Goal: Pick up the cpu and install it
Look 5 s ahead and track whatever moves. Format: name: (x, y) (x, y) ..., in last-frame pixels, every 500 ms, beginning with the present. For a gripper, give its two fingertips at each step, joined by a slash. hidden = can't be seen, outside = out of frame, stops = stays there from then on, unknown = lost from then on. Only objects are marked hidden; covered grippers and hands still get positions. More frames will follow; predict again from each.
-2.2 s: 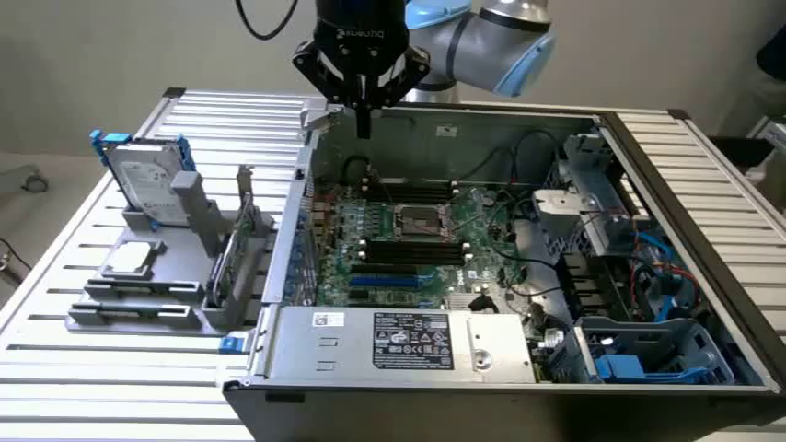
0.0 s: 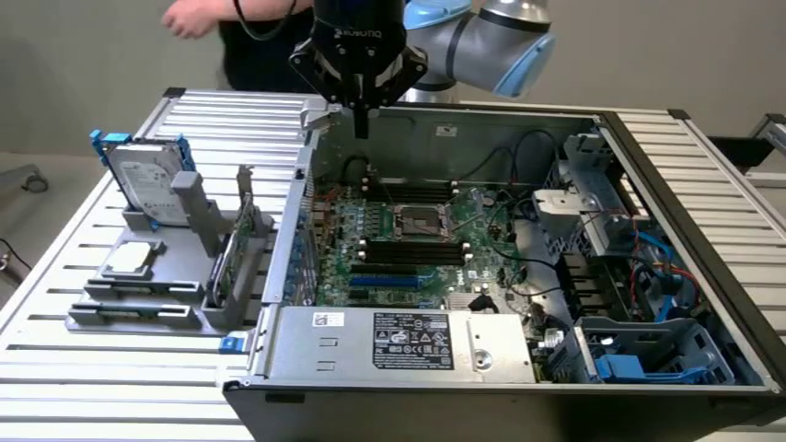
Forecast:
gripper: (362, 136)/(362, 136) (346, 136)/(345, 136) (325, 136)/(324, 136) (303, 135)/(303, 135) (292, 135)/(292, 135) (286, 135)/(285, 135) (286, 135)/(285, 135) (284, 135)/(283, 135) (264, 134)/(263, 134) (243, 132)/(243, 132) (222, 133)/(222, 133)

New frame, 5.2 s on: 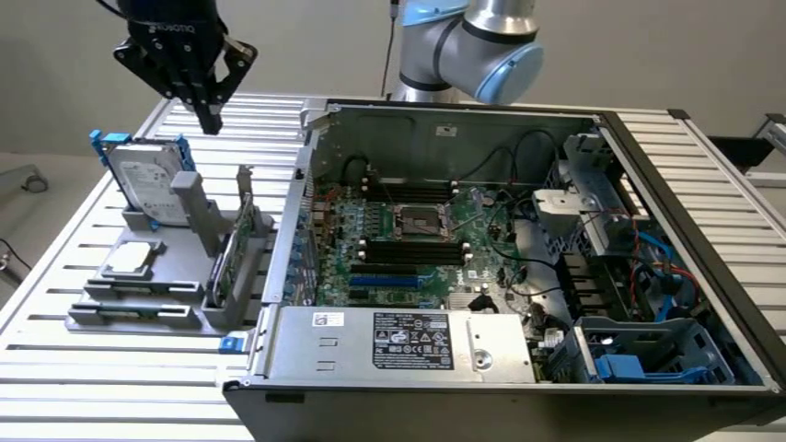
gripper: (214, 133)/(214, 133) (193, 136)/(193, 136) (173, 139)/(173, 139) (153, 142)/(152, 141) (133, 144)/(132, 144) (116, 148)/(115, 148) (100, 152)/(100, 152) (90, 153)/(89, 153) stops

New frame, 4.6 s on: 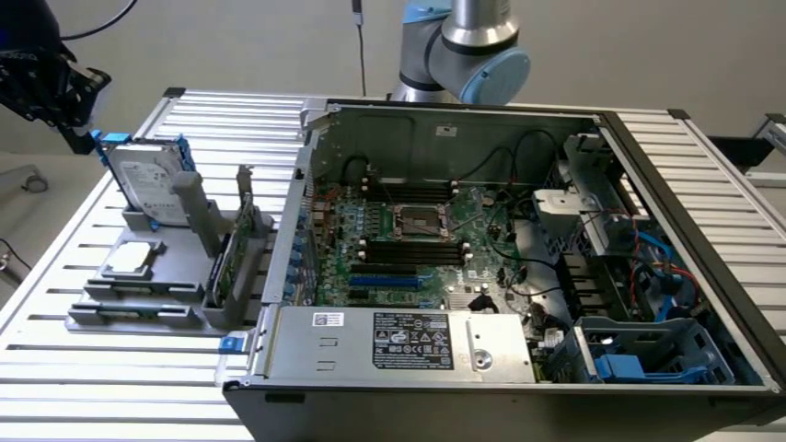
gripper: (90, 153)/(89, 153) (92, 154)/(87, 153) (101, 154)/(78, 153) (109, 156)/(71, 153) (114, 161)/(72, 159) (117, 167)/(75, 165) (119, 174)/(78, 172) (119, 183)/(78, 181) (118, 192)/(77, 190) (118, 201)/(77, 199) (118, 209)/(78, 207)

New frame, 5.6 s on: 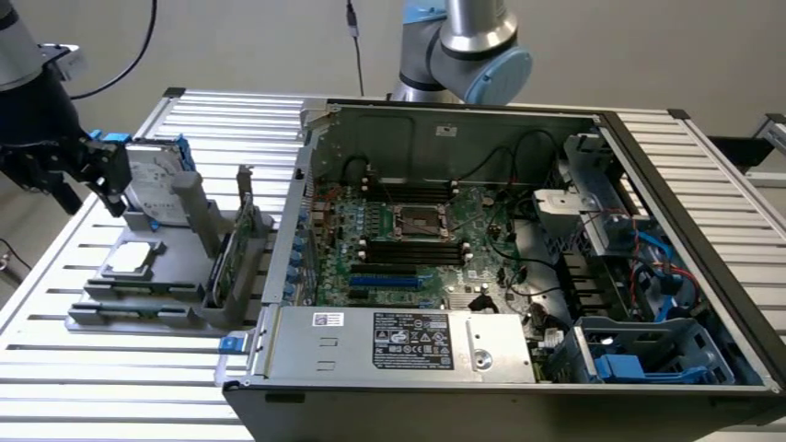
gripper: (121, 216)/(81, 214) (124, 221)/(85, 219) (128, 225)/(88, 224) (131, 230)/(92, 228) (134, 235)/(96, 233) (138, 239)/(101, 238) (143, 244)/(106, 242) (145, 249)/(109, 247) (148, 253)/(112, 251) stops

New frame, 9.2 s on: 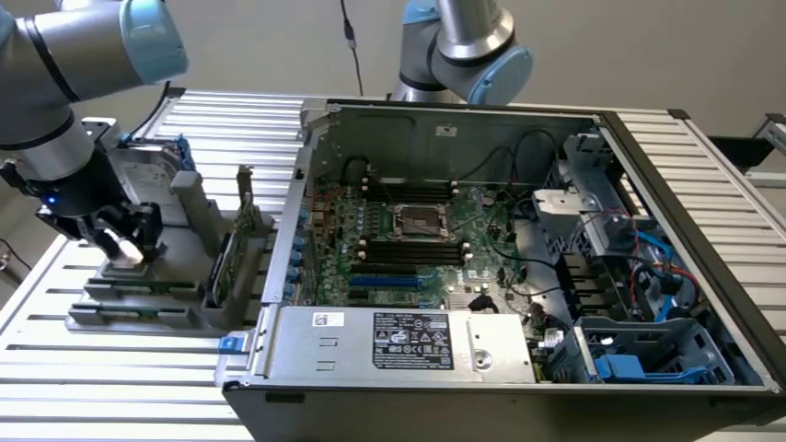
silver square CPU: (128, 254) (122, 245) (116, 235) (108, 222) (103, 210) (102, 197) (107, 184) (119, 170) (131, 157) (144, 143) (157, 131)
gripper: (151, 257)/(119, 256) (147, 250)/(114, 249) (140, 240)/(107, 238) (134, 228)/(99, 227) (129, 215)/(93, 214) (127, 202)/(90, 201) (133, 189)/(95, 187) (145, 174)/(106, 173) (157, 159)/(117, 158) (172, 147)/(130, 144) (188, 140)/(145, 138)

